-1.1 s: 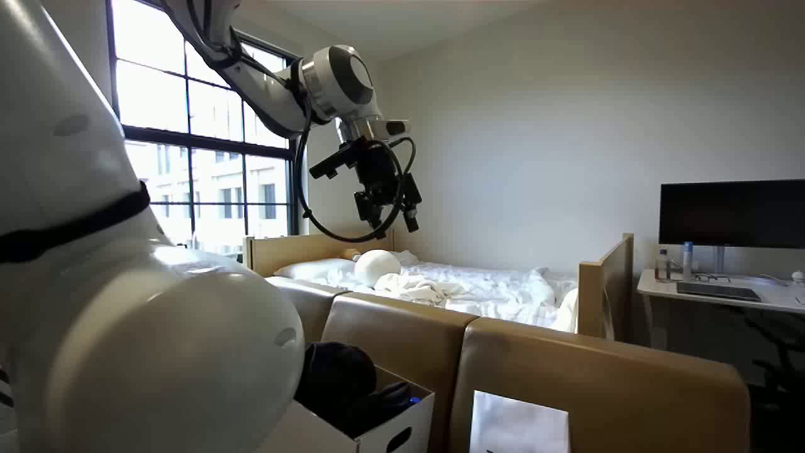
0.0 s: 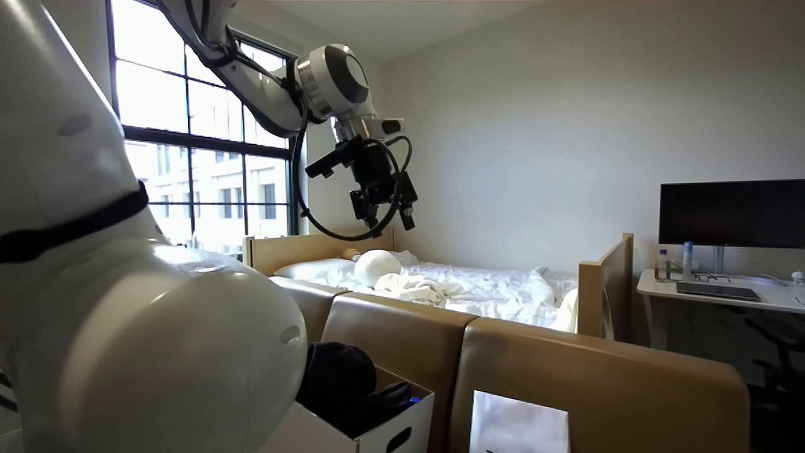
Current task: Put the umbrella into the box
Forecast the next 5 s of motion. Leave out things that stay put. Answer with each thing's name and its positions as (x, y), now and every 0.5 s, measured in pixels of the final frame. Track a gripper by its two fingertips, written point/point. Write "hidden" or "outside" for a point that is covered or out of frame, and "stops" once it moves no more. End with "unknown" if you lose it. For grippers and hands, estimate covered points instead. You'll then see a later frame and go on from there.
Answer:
black robot gripper: (376, 235)/(410, 228) (400, 256)/(432, 244) (472, 321)/(513, 332) (495, 346)/(541, 369) (509, 361)/(558, 391) outside outside outside outside outside outside

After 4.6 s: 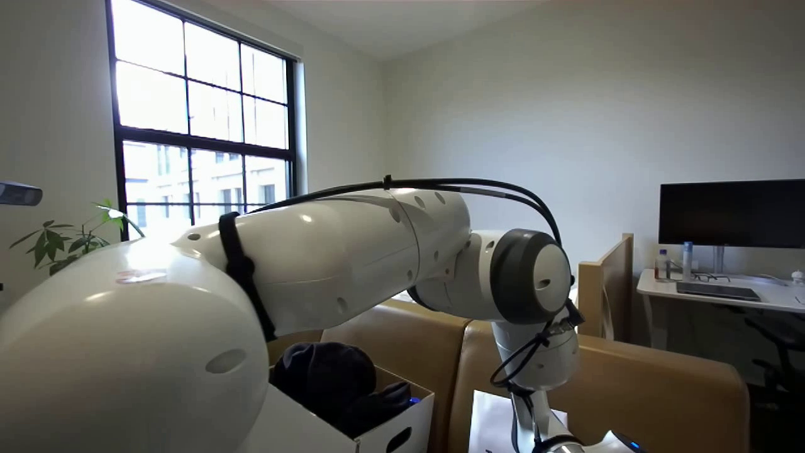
plastic-wrapped folded umbrella: hidden hidden hidden (611, 448) (528, 408) (444, 368) (397, 361) (355, 358) (359, 375) (362, 387) (362, 386)
black robot gripper: outside outside outside outside outside (394, 364)/(400, 371) (355, 355)/(360, 363) (315, 345)/(320, 354) (312, 329)/(327, 340) (312, 313)/(337, 326) (334, 305)/(360, 316)

